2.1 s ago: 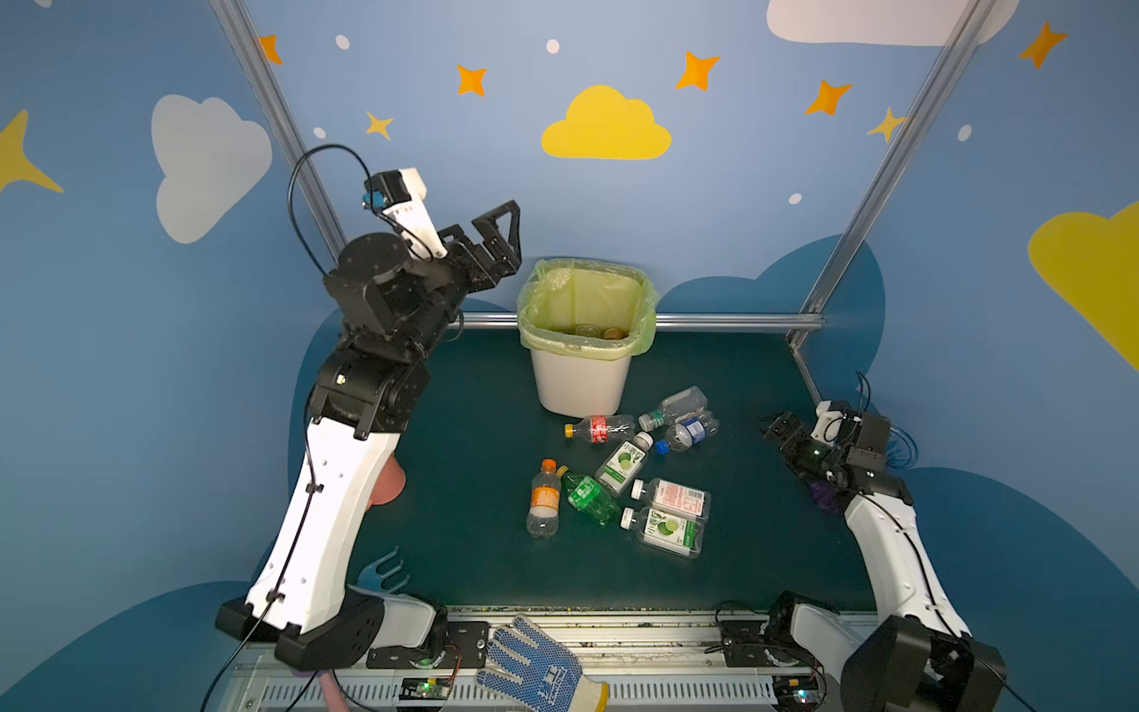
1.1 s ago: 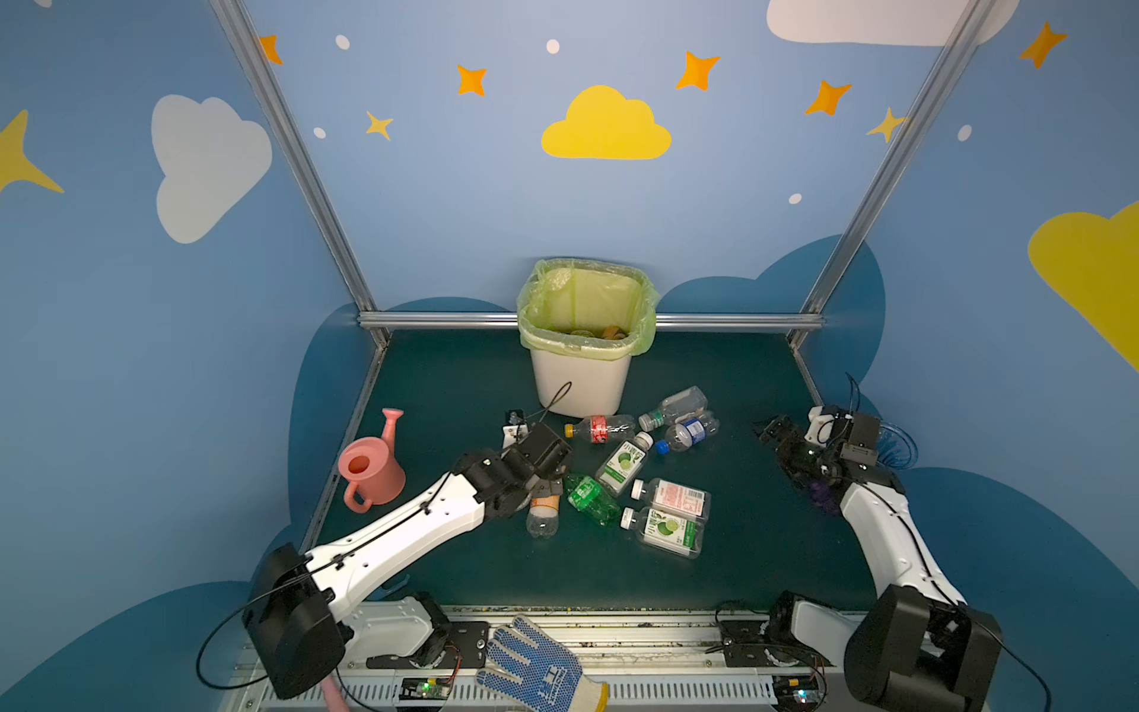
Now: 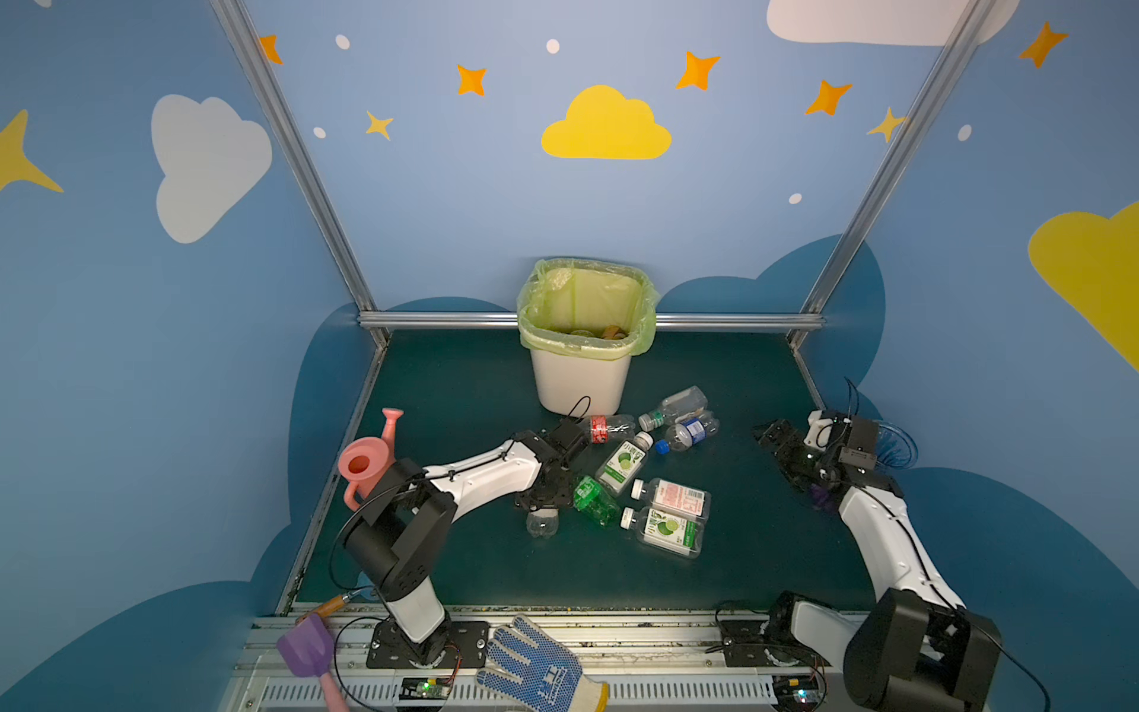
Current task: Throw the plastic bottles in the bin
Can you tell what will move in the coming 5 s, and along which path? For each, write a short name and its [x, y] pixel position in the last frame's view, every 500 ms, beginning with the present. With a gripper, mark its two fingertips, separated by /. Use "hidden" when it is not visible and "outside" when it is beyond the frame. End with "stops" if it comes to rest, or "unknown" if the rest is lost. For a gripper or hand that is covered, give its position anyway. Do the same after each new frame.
orange-capped bottle: [545, 500] [540, 491] [468, 363] [483, 299] [582, 326] hidden hidden hidden hidden hidden hidden
left gripper: [529, 506]/[564, 504] [524, 495]/[556, 493] [455, 375]/[488, 363] [473, 269]/[503, 257] [573, 219]/[598, 217] [562, 324]/[580, 324] [515, 388]/[528, 411] [502, 422]/[514, 447] stops
right gripper: [753, 436]/[772, 422] [753, 436]/[772, 423] [753, 434]/[772, 420] [755, 433]/[775, 418] [760, 433]/[780, 418] [749, 438]/[769, 424] [726, 413]/[747, 397] [709, 416]/[723, 396] [706, 436]/[695, 415] stops

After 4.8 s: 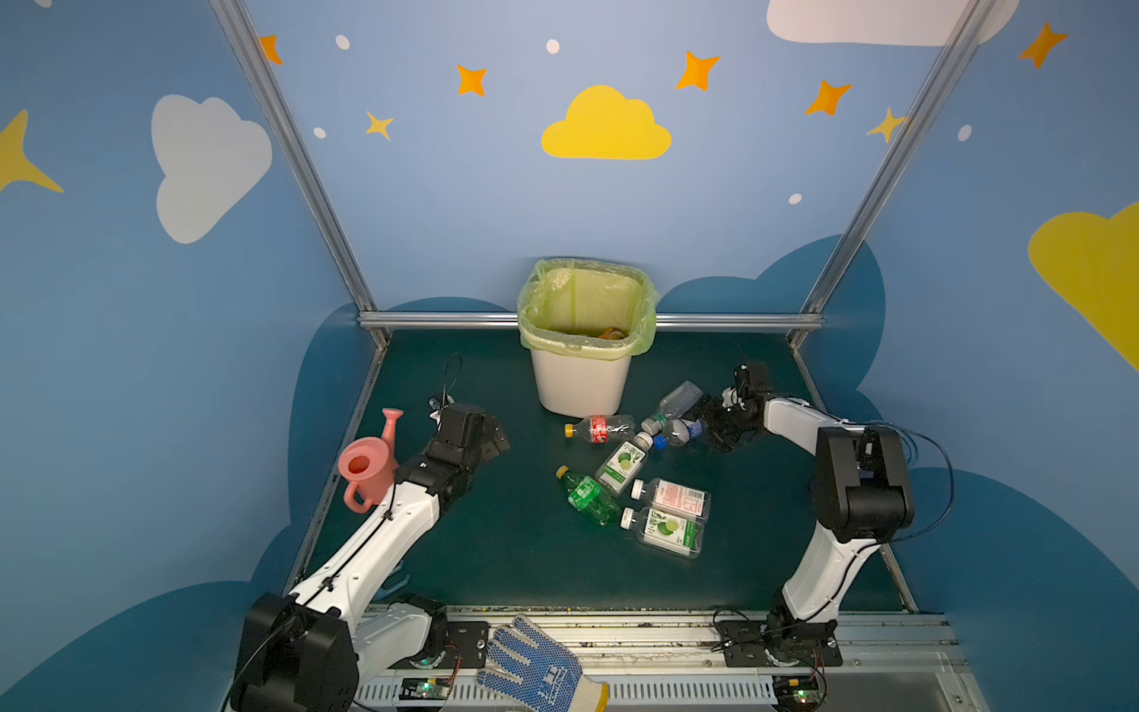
blue-capped bottle: [685, 431] [690, 434] [698, 440] [752, 366] [806, 292] [649, 295] [591, 319] stops
left gripper: [496, 424]/[509, 447] [496, 425]/[509, 449] [496, 427]/[509, 450] [492, 431]/[505, 454] [488, 435]/[501, 457] [493, 438]/[506, 457] [493, 435]/[507, 456] [494, 437]/[507, 460] [498, 441]/[511, 463] stops
right gripper: [703, 436]/[692, 415] [710, 440]/[699, 418] [719, 441]/[708, 422] [768, 373]/[756, 347] [816, 306]/[804, 271] [656, 282]/[645, 262] [722, 278]/[709, 235] [711, 362]/[711, 332] [687, 395]/[666, 370] [691, 406]/[666, 384] [695, 408]/[671, 393]

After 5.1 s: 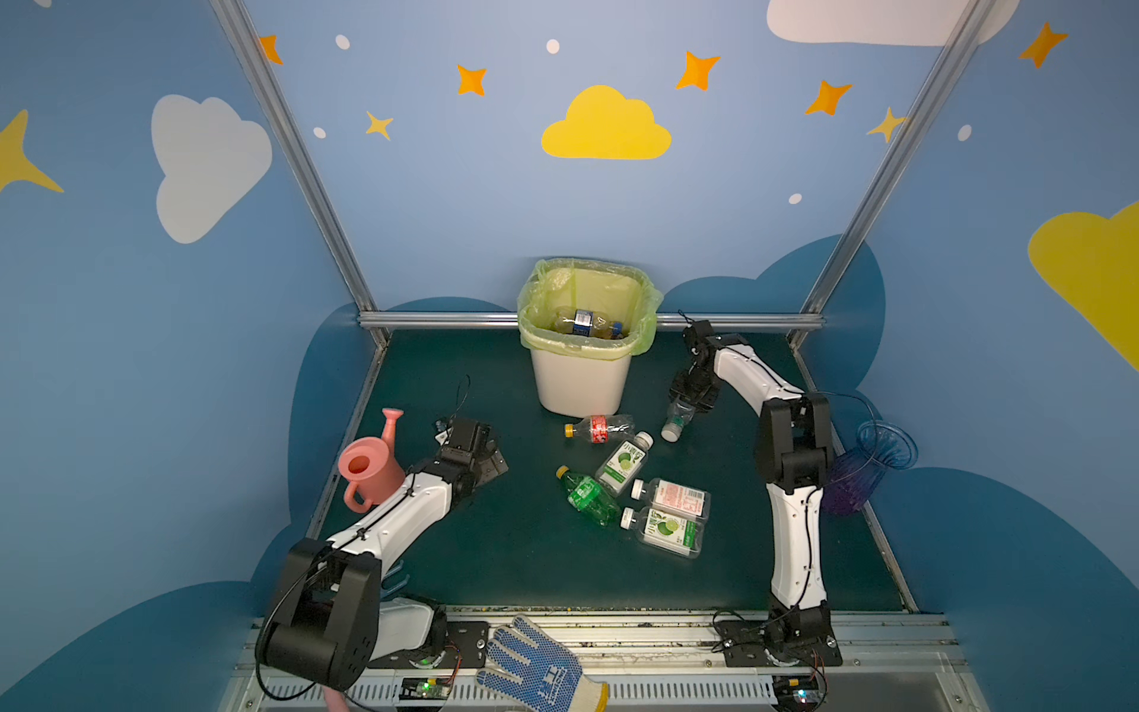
clear bottle with teal band: [682, 409] [772, 303] [665, 311] [582, 320] hidden hidden hidden hidden hidden hidden hidden
square bottle with lime label: [623, 463] [623, 463] [623, 463] [623, 463] [623, 463] [623, 463] [623, 463] [623, 463] [623, 465] [633, 449] [659, 404]
left gripper: [496, 449]/[509, 470] [493, 450]/[505, 472] [494, 448]/[506, 470] [496, 445]/[509, 466] [530, 447]/[537, 470] [596, 482]/[610, 463] [616, 485]/[638, 493] [609, 474]/[634, 485] [611, 466]/[637, 480] [620, 447]/[646, 462] [639, 413]/[665, 426]
right gripper: [696, 408]/[673, 395] [783, 317]/[767, 290] [704, 311]/[688, 286] [690, 287]/[673, 251] [715, 384]/[730, 361] [724, 445]/[744, 427] [737, 442]/[758, 426] [744, 445]/[766, 429] stops

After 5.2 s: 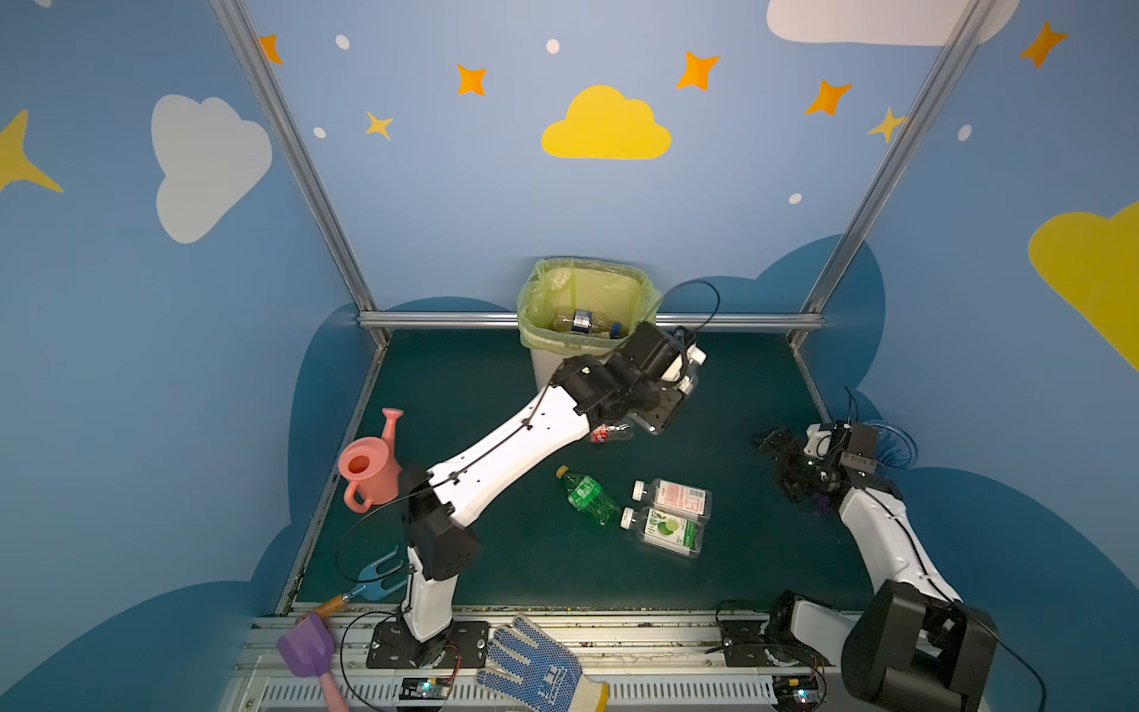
square bottle with lime label: [669, 386] [562, 242] [579, 282] [595, 321] stops
left gripper: [646, 399]/[673, 411] [545, 267]/[593, 255] [556, 284]/[590, 275] [567, 301]/[588, 295] [549, 335]/[566, 334] [524, 374]/[539, 377] [498, 413]/[513, 420] [494, 415]/[510, 422] [492, 418]/[508, 427] stops
right gripper: [753, 443]/[774, 429] [753, 434]/[774, 420] [753, 434]/[774, 420] [753, 434]/[774, 420] [724, 464]/[739, 446] [689, 502]/[694, 477] [653, 539]/[650, 509] [646, 542]/[637, 513] [642, 543]/[640, 514] [644, 542]/[656, 517] [650, 540]/[677, 521]

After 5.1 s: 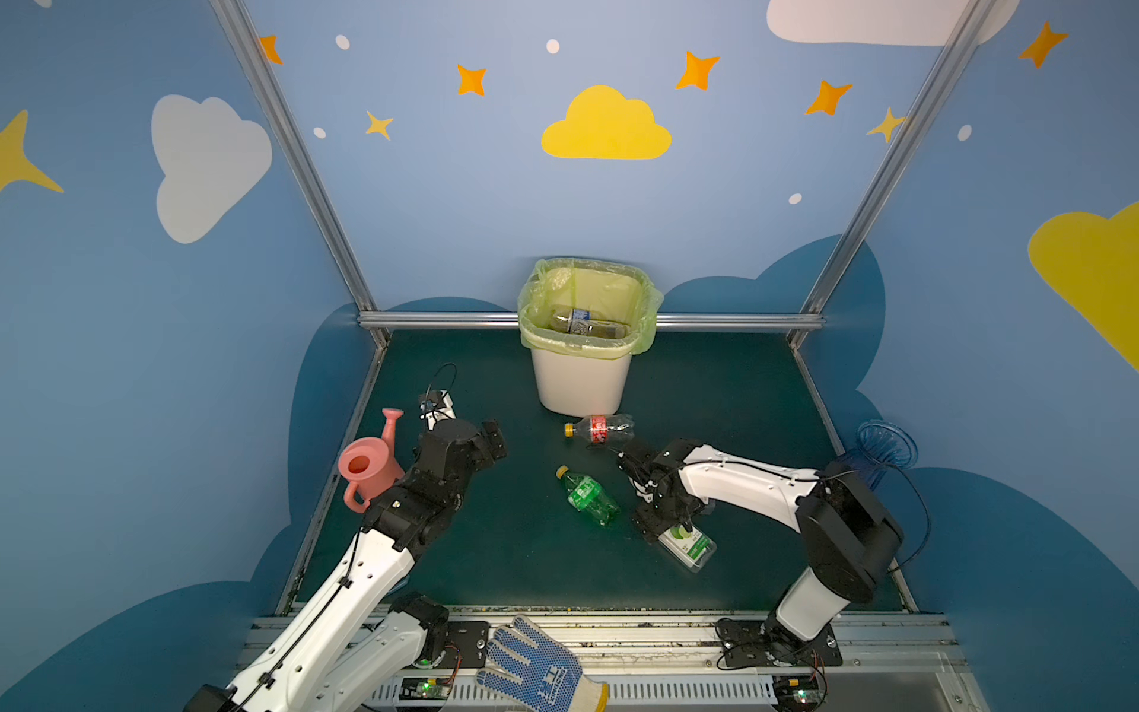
square bottle with lime label: [680, 538] [672, 498] [665, 457] [728, 304] [640, 297] [603, 321] stops
left gripper: [489, 424]/[505, 436] [488, 427]/[503, 444] [486, 431]/[501, 451] [485, 441]/[498, 463] [489, 446]/[502, 469] [498, 447]/[510, 470] stops
right gripper: [651, 539]/[682, 522] [648, 499]/[679, 483] [644, 459]/[677, 444] [719, 336]/[713, 295] [636, 318]/[622, 288] [720, 323]/[712, 273] [743, 438]/[729, 404] [725, 521]/[698, 463] [711, 517]/[681, 460] [708, 505]/[681, 460] [704, 494]/[680, 457]

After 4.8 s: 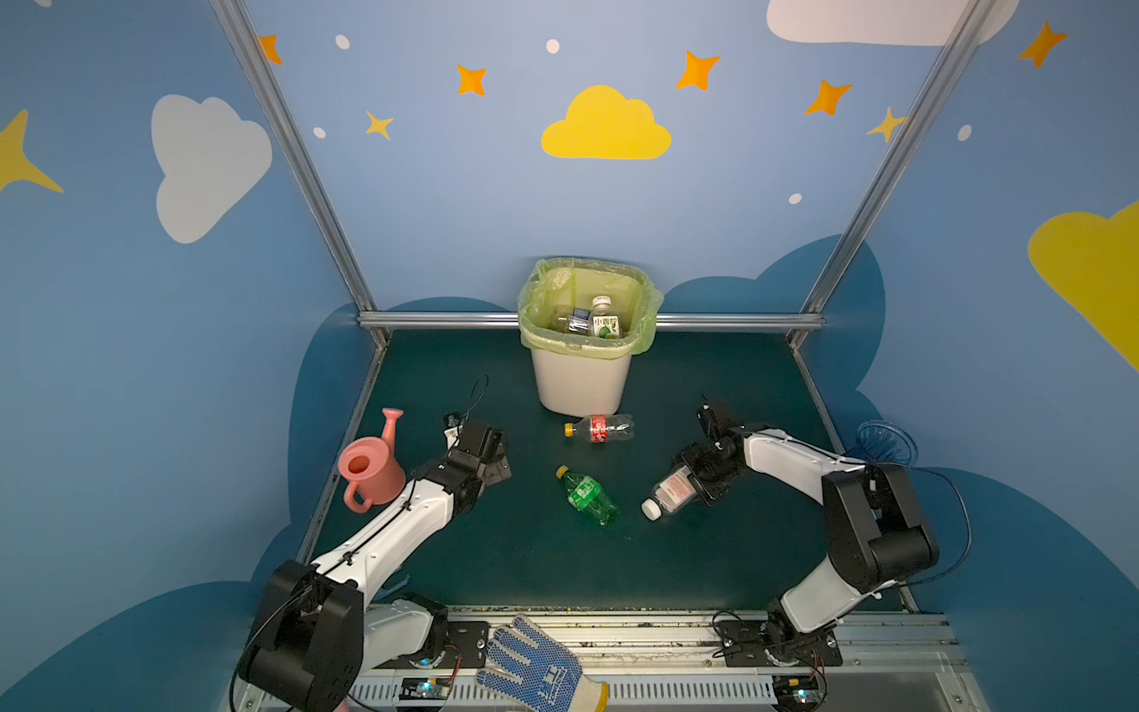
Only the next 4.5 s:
square bottle with pink label: [676, 490] [690, 436] [739, 313] [718, 255] [578, 307] [550, 317] stops
left gripper: [504, 454]/[511, 475] [500, 455]/[508, 475] [498, 456]/[506, 475] [496, 456]/[505, 475] [493, 456]/[504, 475] [494, 456]/[505, 474] [487, 457]/[497, 476] [480, 461]/[490, 481] stops
right gripper: [707, 498]/[682, 461] [718, 443]/[696, 409] [760, 328]/[744, 289] [780, 269]/[768, 215] [756, 284]/[739, 224] [681, 389]/[669, 353] [609, 489]/[599, 460] [571, 516]/[573, 487] [569, 519]/[588, 490] [572, 513]/[594, 490]

